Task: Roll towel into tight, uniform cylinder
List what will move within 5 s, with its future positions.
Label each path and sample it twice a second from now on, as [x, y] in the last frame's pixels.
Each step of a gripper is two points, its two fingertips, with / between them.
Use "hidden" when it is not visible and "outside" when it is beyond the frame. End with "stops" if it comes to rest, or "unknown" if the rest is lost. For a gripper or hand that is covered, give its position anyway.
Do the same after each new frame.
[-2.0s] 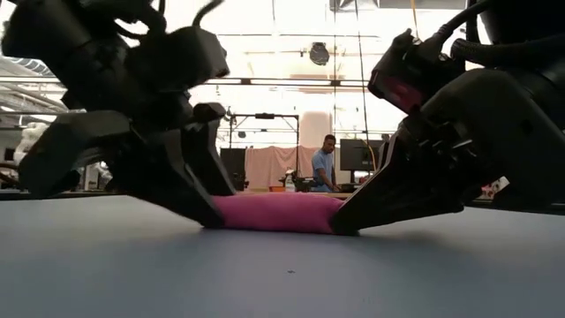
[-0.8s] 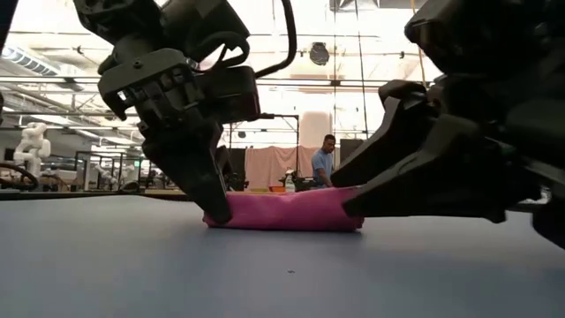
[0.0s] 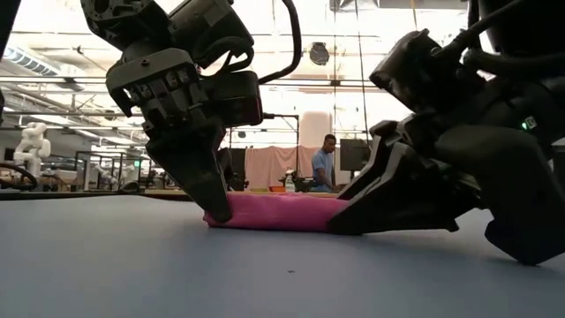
robot's left gripper: [215, 238]/[213, 236] [225, 205]/[216, 203] [240, 155]/[217, 175] [246, 186]/[226, 217] [248, 208]/[230, 231] [238, 233]/[231, 240] [233, 245]/[229, 245] [239, 239]/[238, 236] [240, 238]/[239, 235] [247, 234]/[246, 230] [253, 216]/[251, 213]
robot's right gripper: [324, 243]/[323, 231] [326, 255]/[327, 253] [327, 259]/[328, 258] [325, 262]/[326, 262] [325, 263]/[326, 262] [326, 253]/[326, 251] [358, 203]/[351, 177] [327, 205]/[324, 184] [330, 231]/[329, 211] [332, 241]/[336, 234] [337, 246]/[338, 245]

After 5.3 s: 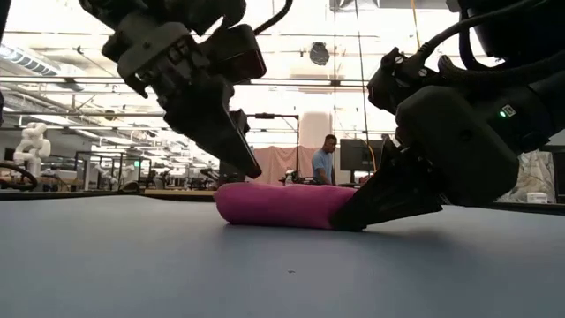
pink towel: [289, 207] [289, 207] [290, 207] [297, 208] stops
robot's left gripper: [256, 175]/[250, 169] [255, 168]/[229, 189] [258, 199]/[241, 224] [258, 219]/[256, 221] [257, 222]/[255, 220] [260, 218]/[259, 216] [261, 219]/[259, 216] [262, 219]/[260, 217] [252, 214]/[240, 201] [266, 154]/[238, 167] [264, 187]/[244, 224]
robot's right gripper: [338, 249]/[339, 247] [339, 254]/[340, 253] [340, 255]/[341, 254] [345, 255]/[347, 249] [374, 180]/[369, 156] [337, 222]/[336, 202] [331, 223]/[335, 201] [332, 240]/[334, 228] [340, 250]/[341, 245] [341, 254]/[344, 252] [340, 259]/[342, 258]

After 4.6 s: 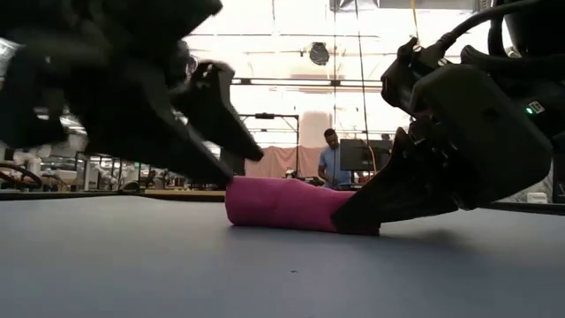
robot's left gripper: [263, 155]/[234, 179] [265, 187]/[247, 220] [262, 167]/[242, 203] [265, 187]/[246, 220] [273, 197]/[256, 226] [272, 214]/[259, 232] [261, 235]/[258, 239] [261, 239]/[258, 238] [261, 238]/[259, 237] [261, 237]/[259, 236] [259, 216]/[236, 218]
robot's right gripper: [340, 255]/[343, 253] [340, 259]/[343, 258] [341, 262]/[344, 260] [341, 262]/[344, 260] [341, 262]/[344, 260] [341, 262]/[344, 261] [368, 229]/[362, 209] [338, 210]/[341, 181] [325, 227]/[332, 205] [322, 246]/[330, 229] [332, 249]/[336, 244]

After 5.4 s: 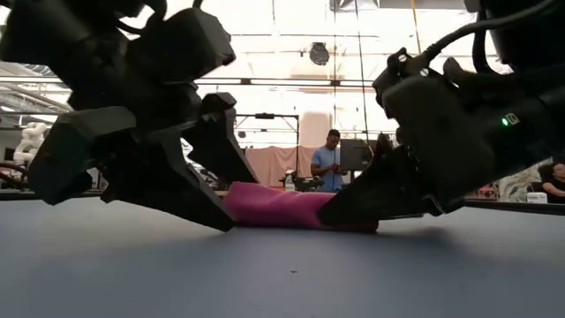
pink towel: [299, 208] [287, 210] [276, 211] [275, 211] [275, 208] [273, 208] [271, 210] [270, 211] [267, 210] [262, 208] [258, 207]
robot's left gripper: [259, 189]/[231, 223] [255, 164]/[220, 207] [249, 196]/[224, 226] [235, 227]/[233, 229] [232, 226]/[229, 229] [232, 236]/[229, 236] [233, 238]/[230, 237] [234, 238]/[231, 237] [241, 187]/[219, 190] [234, 129]/[213, 147] [225, 192]/[195, 226]
robot's right gripper: [329, 254]/[332, 253] [314, 263]/[317, 264] [303, 259]/[306, 262] [306, 231]/[309, 235] [385, 223]/[358, 182] [333, 217]/[324, 180] [302, 237]/[302, 205] [305, 257]/[311, 234] [306, 261]/[313, 252] [304, 249]/[307, 248] [295, 249]/[298, 251]

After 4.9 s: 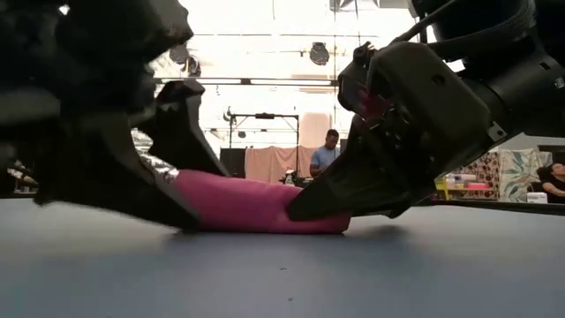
robot's left gripper: [230, 183]/[198, 219] [200, 217]/[195, 223] [204, 230]/[199, 235] [199, 232]/[195, 235] [201, 237]/[197, 239] [204, 235]/[197, 239] [203, 191]/[173, 220] [210, 152]/[177, 202] [221, 204]/[202, 240] [215, 237]/[207, 256] [212, 243]/[208, 250]
robot's right gripper: [295, 250]/[298, 251] [291, 238]/[295, 242] [349, 200]/[333, 185] [339, 190]/[322, 165] [298, 226]/[292, 197] [292, 253]/[291, 230] [287, 257]/[294, 244] [285, 258]/[293, 251] [284, 256]/[292, 251] [284, 235]/[290, 234] [334, 201]/[320, 177]

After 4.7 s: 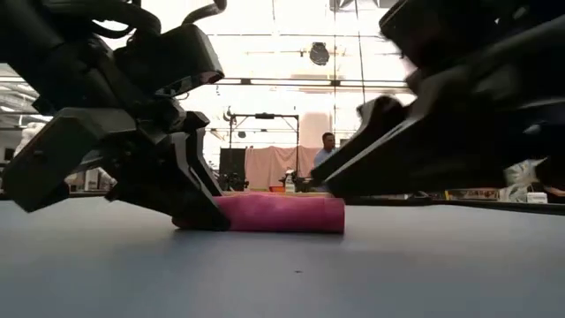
pink towel: [259, 213] [260, 212] [264, 211] [264, 209] [266, 207] [266, 207] [266, 207] [266, 207] [268, 207] [270, 207] [273, 208]
robot's left gripper: [214, 246]/[208, 256] [214, 244]/[210, 248] [215, 250]/[211, 249] [217, 249]/[213, 249] [234, 155]/[225, 161] [225, 200]/[210, 229] [236, 188]/[223, 219] [237, 220]/[233, 225] [228, 225]/[223, 224] [234, 221]/[230, 218] [244, 218]/[240, 215]
robot's right gripper: [316, 209]/[305, 196] [323, 217]/[311, 187] [299, 223]/[300, 201] [299, 240]/[301, 234] [303, 248]/[306, 247] [305, 251]/[307, 250] [305, 252]/[308, 251] [307, 253]/[309, 250] [343, 218]/[338, 192] [306, 211]/[309, 193] [310, 227]/[311, 214]

